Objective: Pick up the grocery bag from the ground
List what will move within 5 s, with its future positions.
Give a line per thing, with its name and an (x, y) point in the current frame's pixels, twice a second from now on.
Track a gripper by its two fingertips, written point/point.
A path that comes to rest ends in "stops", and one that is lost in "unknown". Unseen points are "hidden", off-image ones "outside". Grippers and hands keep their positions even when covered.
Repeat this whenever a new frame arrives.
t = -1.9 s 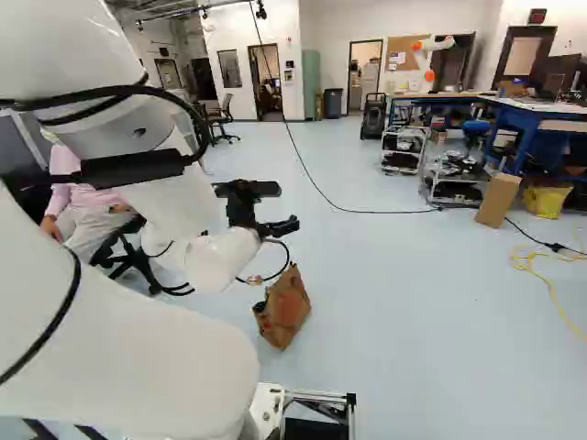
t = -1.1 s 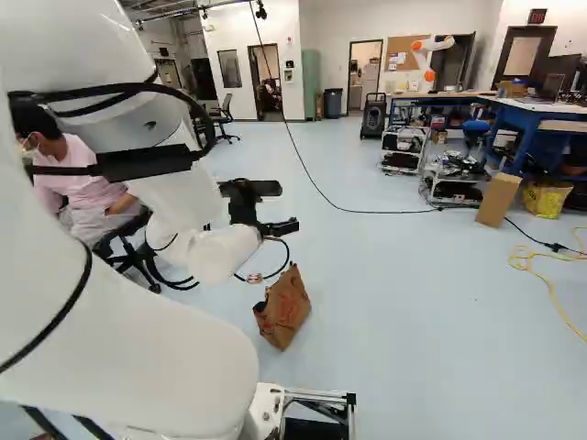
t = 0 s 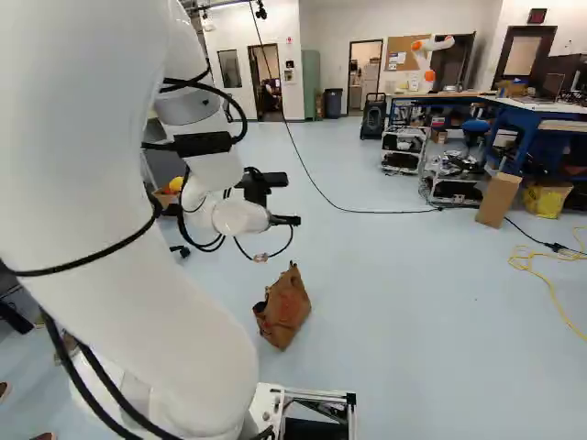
robot's right gripper: (260, 222)/(296, 222) (266, 220)/(300, 221) (275, 221)/(306, 222) (281, 222)/(308, 232) (283, 227)/(305, 242) (281, 238)/(303, 250) (278, 252)/(300, 263) (275, 262)/(296, 272) (273, 267)/(293, 277) (274, 275)/(294, 285) (275, 281)/(295, 291)

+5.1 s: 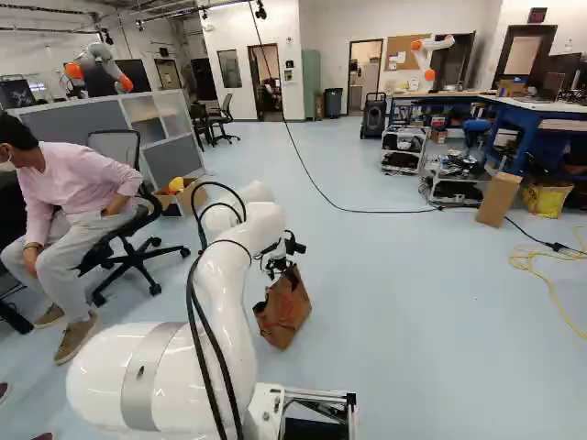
brown paper grocery bag: (283, 308) (283, 308) (283, 308) (283, 306) (279, 293) (281, 280) (279, 260) (280, 245) (276, 236) (273, 227) (269, 219)
robot's right gripper: (275, 281)/(295, 291) (280, 286)/(290, 291) (285, 288)/(285, 289) (285, 286)/(285, 287) (283, 277)/(284, 277) (282, 263)/(283, 263) (280, 246)/(281, 246) (277, 229)/(278, 229) (274, 220)/(275, 220) (271, 210)/(272, 211) (267, 200)/(268, 200)

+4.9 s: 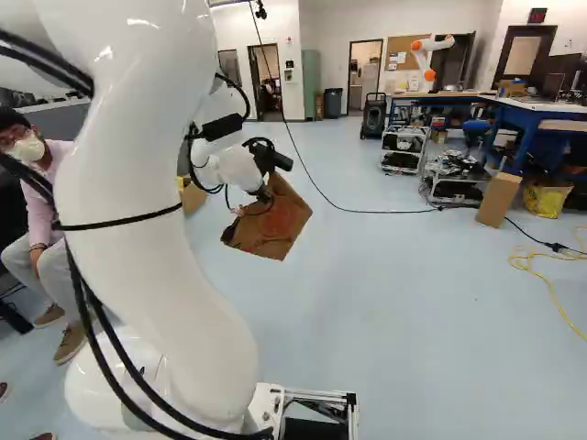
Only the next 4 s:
brown paper grocery bag: (270, 219) (267, 218) (267, 218) (269, 220) (270, 222) (274, 224) (280, 227) (285, 230) (286, 231)
robot's right gripper: (268, 202)/(269, 203) (265, 199)/(266, 200) (265, 200)/(266, 200) (266, 201)/(268, 201) (269, 203)/(270, 204) (272, 208)/(274, 208) (274, 213)/(275, 213) stops

